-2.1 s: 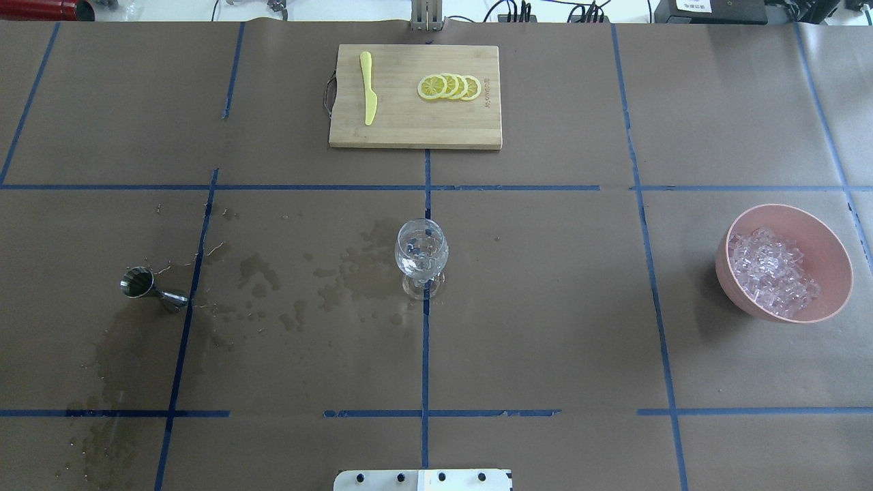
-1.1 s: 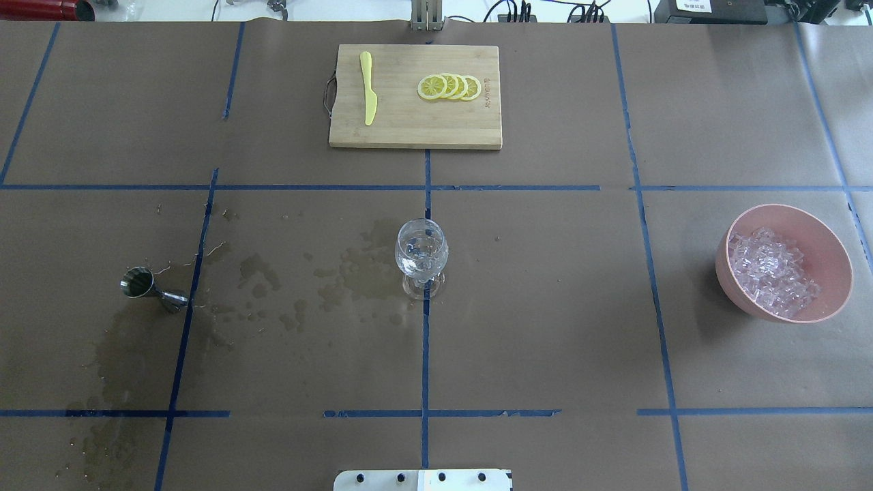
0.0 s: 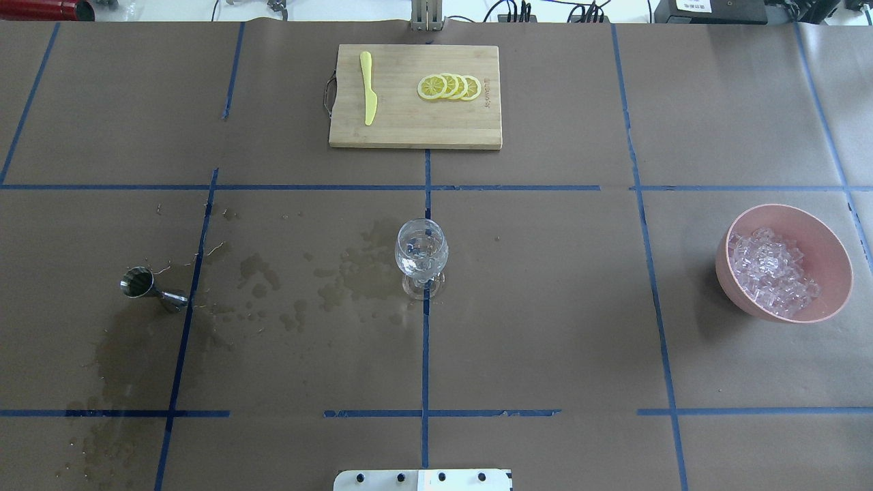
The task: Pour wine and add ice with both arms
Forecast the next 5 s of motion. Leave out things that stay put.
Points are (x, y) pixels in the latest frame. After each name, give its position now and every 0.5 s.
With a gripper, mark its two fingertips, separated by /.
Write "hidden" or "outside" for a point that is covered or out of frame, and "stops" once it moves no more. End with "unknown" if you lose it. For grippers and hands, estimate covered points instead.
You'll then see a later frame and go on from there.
robot's left gripper: outside outside outside (32, 158)/(79, 179) (81, 213)/(133, 230) (98, 251)/(152, 266) (118, 266)/(170, 279) (131, 277)/(181, 288) (142, 278)/(185, 288) (153, 279)/(180, 285) (159, 283)/(179, 288)

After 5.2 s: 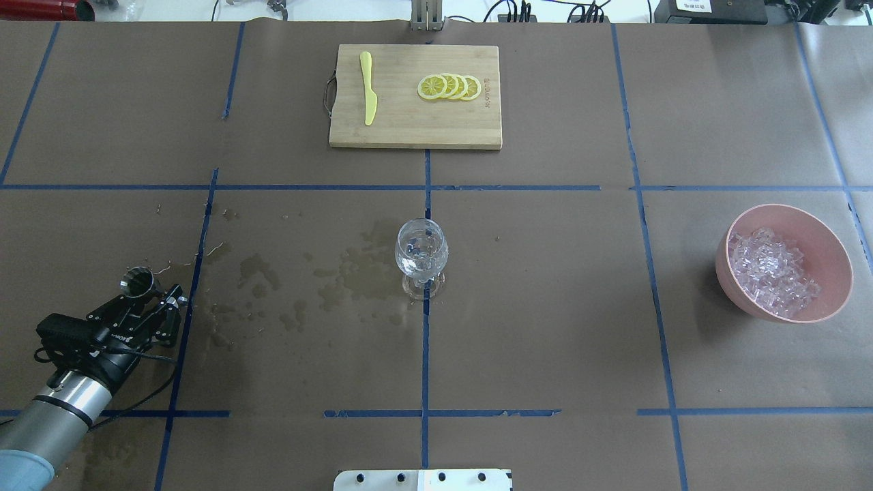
steel jigger: (154, 289) (154, 289) (154, 289) (150, 284) (140, 274) (172, 281) (231, 290) (277, 283) (323, 269) (368, 253) (388, 241)
robot's left gripper: (159, 284)/(179, 289) (156, 284)/(176, 289) (157, 284)/(172, 287) (157, 280)/(169, 283) (145, 267)/(157, 271) (178, 265)/(190, 274) (245, 286)/(254, 298) (288, 281)/(296, 294) (331, 275)/(340, 286) (362, 265)/(371, 276) (371, 257)/(381, 268)

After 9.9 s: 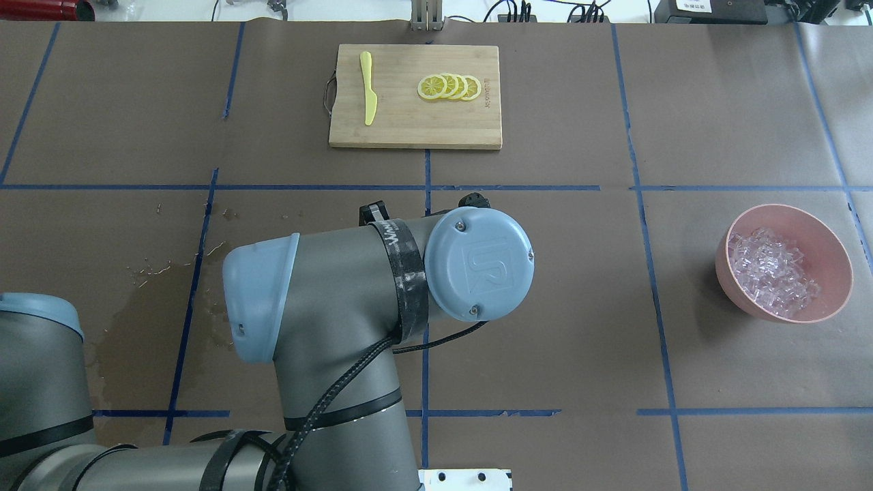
steel jigger: hidden hidden (316, 166) (268, 168) (211, 165) (158, 161) (156, 193) (155, 225) (153, 249) (151, 260) (151, 263)
robot's left gripper: (368, 254)/(372, 269) (362, 224)/(367, 239) (329, 176)/(338, 190) (267, 155)/(278, 168) (221, 169)/(236, 177) (165, 168)/(178, 174) (153, 193)/(166, 197) (164, 236)/(176, 238) (157, 252)/(169, 254) (158, 261)/(170, 262) (159, 264)/(170, 265)

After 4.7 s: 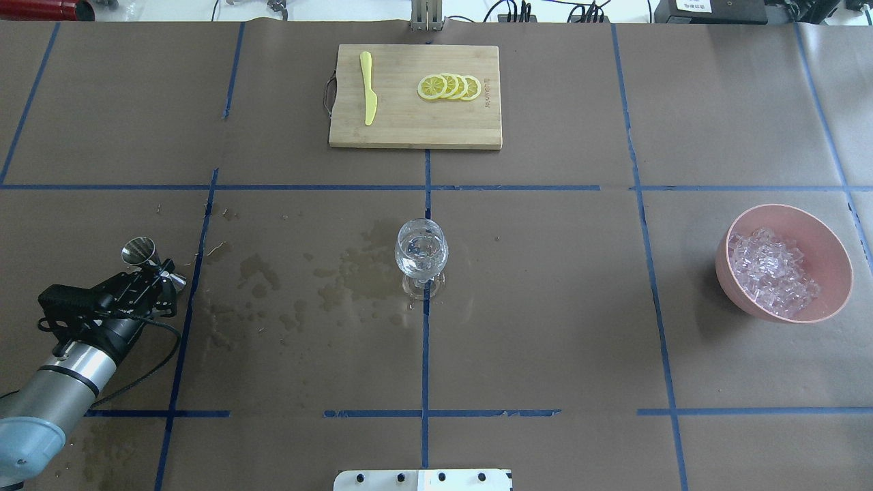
robot's left gripper: (159, 262)/(171, 264) (159, 264)/(171, 266) (161, 267)/(174, 269) (157, 270)/(177, 273) (147, 266)/(179, 271) (122, 258)/(174, 264) (110, 247)/(162, 253) (104, 231)/(157, 242) (100, 195)/(156, 215) (72, 126)/(129, 154) (19, 66)/(76, 94)

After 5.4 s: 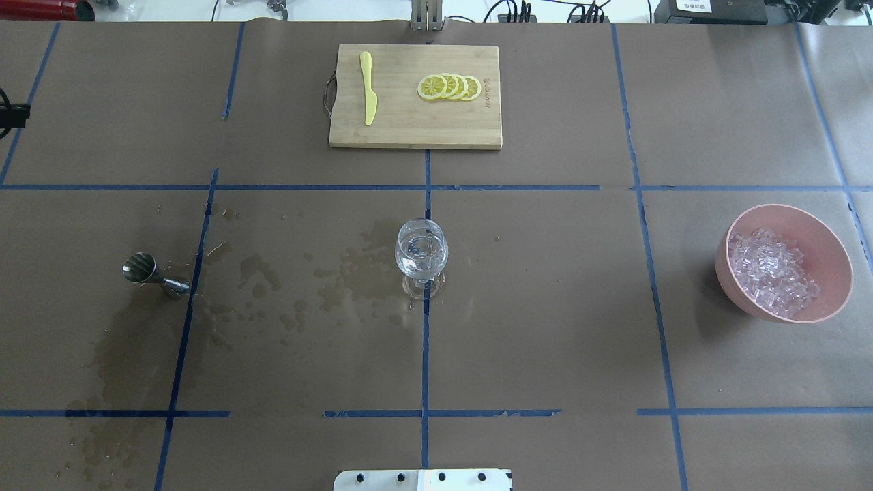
robot's left gripper: outside/(24, 111) outside outside outside stops
robot's right gripper: outside outside outside outside outside (804, 220)/(855, 221) (752, 247)/(797, 246) (753, 262)/(791, 261) (753, 267)/(784, 266) stops

